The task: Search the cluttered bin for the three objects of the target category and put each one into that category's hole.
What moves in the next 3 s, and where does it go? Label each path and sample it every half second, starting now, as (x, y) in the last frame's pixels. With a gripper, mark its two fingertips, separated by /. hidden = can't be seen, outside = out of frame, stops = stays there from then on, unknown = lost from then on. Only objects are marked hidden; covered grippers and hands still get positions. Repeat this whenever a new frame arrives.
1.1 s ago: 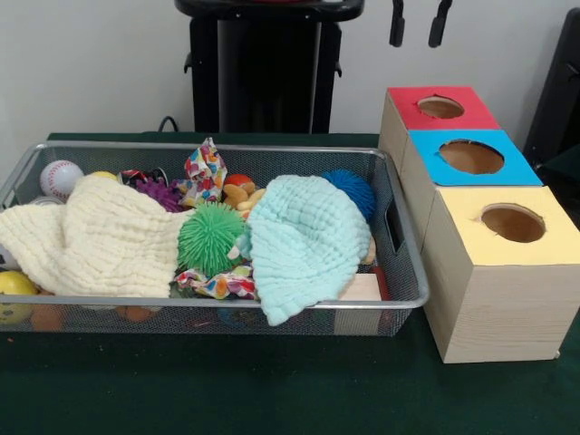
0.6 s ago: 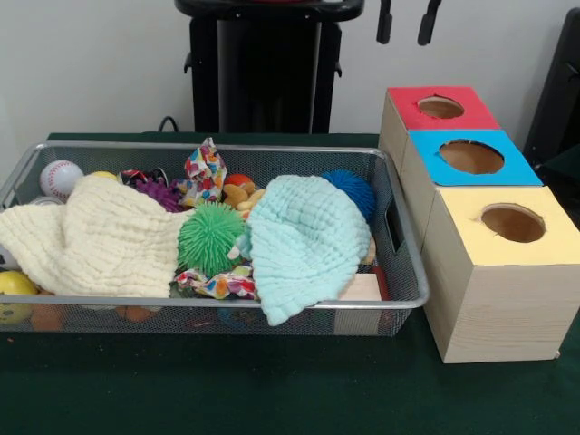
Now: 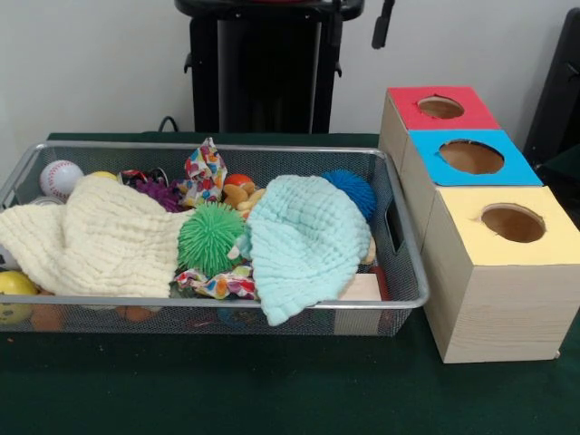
gripper: (372, 47)/(339, 45) (317, 51)/(284, 47) (278, 66)/(245, 61) (284, 89)/(249, 86) (340, 105)/(307, 104) (371, 133)/(339, 134) (349, 148)/(318, 149)

